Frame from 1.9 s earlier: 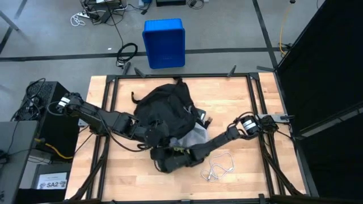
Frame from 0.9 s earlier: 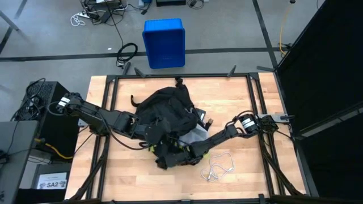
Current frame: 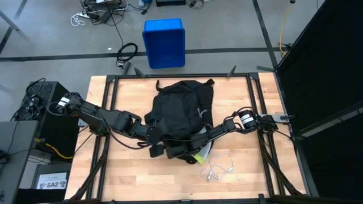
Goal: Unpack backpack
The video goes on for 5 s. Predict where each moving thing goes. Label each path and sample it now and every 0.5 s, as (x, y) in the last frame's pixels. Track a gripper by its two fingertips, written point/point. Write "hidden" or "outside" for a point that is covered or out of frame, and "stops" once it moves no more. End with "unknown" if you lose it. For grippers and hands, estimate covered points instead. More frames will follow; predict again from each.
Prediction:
black backpack: (182, 119) (179, 121) (177, 123) (176, 122) (178, 118) (177, 121) (176, 124) (173, 123) (171, 122) (169, 122) (168, 122)
translucent pouch with green edge: (195, 145) (192, 147) (189, 148) (189, 146) (190, 140) (186, 139) (182, 141) (180, 139) (179, 138) (174, 137) (169, 137)
left gripper: (170, 135)/(171, 133) (169, 136)/(170, 133) (168, 137)/(169, 134) (168, 136)/(169, 134) (168, 135)/(169, 132) (167, 136)/(168, 133) (167, 136)/(168, 134) (167, 135)/(169, 133) (168, 135)/(169, 133) (162, 131)/(163, 129) (154, 127)/(155, 125)
right gripper: (172, 141)/(174, 138) (169, 143)/(172, 140) (167, 145)/(170, 142) (165, 143)/(168, 139) (164, 136)/(166, 132) (168, 145)/(173, 140) (174, 157)/(182, 152) (170, 150)/(177, 144) (166, 143)/(172, 136) (180, 148)/(185, 139) (198, 155)/(203, 145)

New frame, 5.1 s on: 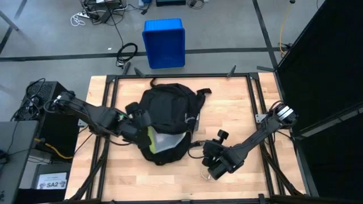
black backpack: (167, 122) (157, 131) (158, 125) (158, 122) (157, 120) (157, 120) (157, 120) (157, 120) (157, 120) (157, 120) (160, 120)
translucent pouch with green edge: (168, 137) (154, 144) (159, 139) (160, 137) (159, 134) (159, 134) (159, 134) (159, 134) (159, 134) (160, 134) (163, 135)
gray calculator: (193, 119) (193, 119) (193, 119) (193, 119) (194, 120) (200, 123) (204, 127) (206, 129) (205, 129) (204, 129) (192, 131)
left gripper: (152, 126)/(154, 124) (140, 124)/(142, 122) (147, 122)/(149, 120) (150, 121)/(152, 119) (151, 120)/(153, 117) (151, 120)/(153, 117) (151, 120)/(153, 118) (153, 121)/(155, 119) (154, 122)/(156, 120) (155, 122)/(156, 120) (158, 123)/(160, 121)
right gripper: (202, 157)/(206, 146) (196, 142)/(193, 129) (192, 135)/(191, 122) (187, 128)/(195, 120) (187, 123)/(201, 121) (194, 126)/(206, 123) (198, 131)/(210, 124) (199, 133)/(211, 125) (199, 133)/(210, 125) (198, 133)/(209, 125) (189, 136)/(198, 127)

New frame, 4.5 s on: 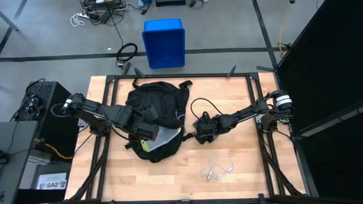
translucent pouch with green edge: (159, 134) (162, 135) (165, 135) (171, 132) (173, 131) (171, 132) stops
gray calculator: (205, 129) (193, 131) (181, 133) (171, 125) (166, 120) hidden hidden hidden hidden hidden hidden
white cable: (217, 168) (217, 168) (217, 168) (217, 168) (217, 168) (217, 168) (217, 168) (217, 168) (215, 167) (214, 166) (206, 162)
left gripper: (154, 122)/(156, 120) (158, 123)/(160, 121) (162, 123)/(163, 121) (164, 124)/(166, 121) (164, 125)/(166, 123) stops
right gripper: (199, 133)/(209, 125) (189, 135)/(198, 127) (180, 138)/(187, 130) (171, 130)/(178, 121) (167, 125)/(174, 115) (174, 135)/(181, 124) (189, 151)/(196, 140) (204, 167)/(210, 156) (209, 168)/(212, 162) (206, 165)/(208, 163) (196, 157)/(198, 155)

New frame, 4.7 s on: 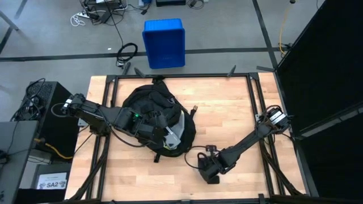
white cable: (214, 165) (199, 159) (184, 154) (175, 151) (174, 151) (173, 152) (173, 152) (173, 152) (172, 151) stops
right gripper: (204, 164)/(206, 162) (189, 151)/(191, 149) (175, 138)/(176, 135) (170, 137)/(171, 132) (179, 154)/(181, 144) (183, 159)/(184, 148) (182, 157)/(183, 146) (182, 155)/(182, 146) (179, 154)/(180, 148) (177, 154)/(178, 152) (173, 149)/(173, 147)

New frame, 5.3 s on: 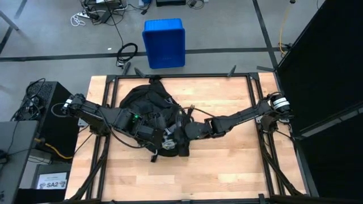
black backpack: (157, 119) (157, 119) (157, 119) (157, 120) (157, 120) (158, 118) (157, 120) (162, 119) (171, 116) (174, 117) (177, 125)
translucent pouch with green edge: (168, 131) (168, 131) (168, 131) (168, 131) (168, 131) (170, 131) (169, 133) (169, 133) (174, 128) (178, 131) (180, 141)
white cable: (169, 141) (169, 139) (169, 138) (170, 139) (170, 139) (171, 138) (168, 139) (166, 140) (169, 136) (169, 140) (166, 148)
left gripper: (162, 128)/(163, 126) (162, 128)/(163, 126) (162, 128)/(163, 126) (162, 128)/(163, 126) (162, 128)/(163, 126) (162, 128)/(163, 126) (161, 129)/(163, 127) (161, 129)/(162, 127) (160, 126)/(162, 124) (161, 130)/(163, 128) (165, 140)/(166, 138)
right gripper: (168, 136)/(169, 134) (164, 128)/(165, 126) (167, 126)/(167, 121) (175, 128)/(175, 118) (181, 129)/(181, 117) (184, 125)/(185, 121) (184, 124)/(185, 120) (188, 121)/(188, 118) (196, 119)/(197, 116) (200, 128)/(200, 125) (200, 144)/(200, 139)

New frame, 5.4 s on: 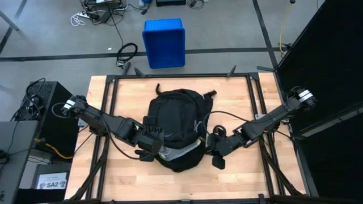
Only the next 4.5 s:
black backpack: (179, 129) (177, 130) (177, 132) (178, 132) (178, 138) (177, 141) stops
left gripper: (163, 142)/(165, 140) (165, 143)/(166, 141) (163, 146)/(167, 140) (161, 147)/(167, 137) (159, 159)/(167, 147) (167, 173)/(174, 161) (183, 172)/(185, 162) (185, 169)/(187, 163) (187, 167)/(188, 163) (188, 166)/(189, 163)
right gripper: (203, 150)/(201, 139) (198, 151)/(196, 142) (196, 153)/(195, 148) (196, 154)/(195, 151) (192, 158)/(191, 155) (189, 160)/(188, 157) (188, 160)/(187, 158) (188, 161)/(187, 158) (190, 165)/(186, 159) (193, 171)/(186, 160)

